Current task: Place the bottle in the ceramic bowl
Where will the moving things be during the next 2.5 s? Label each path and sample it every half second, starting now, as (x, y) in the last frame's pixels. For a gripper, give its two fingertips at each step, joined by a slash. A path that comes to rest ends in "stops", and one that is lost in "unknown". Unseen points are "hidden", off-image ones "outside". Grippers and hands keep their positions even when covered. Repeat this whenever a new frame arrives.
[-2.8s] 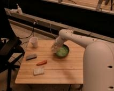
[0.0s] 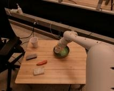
robot's right gripper: (60, 50)/(56, 48) (59, 51)/(55, 49) (58, 49)/(57, 49) (61, 50)/(56, 47) (63, 51)/(55, 45) (62, 51)/(56, 46)

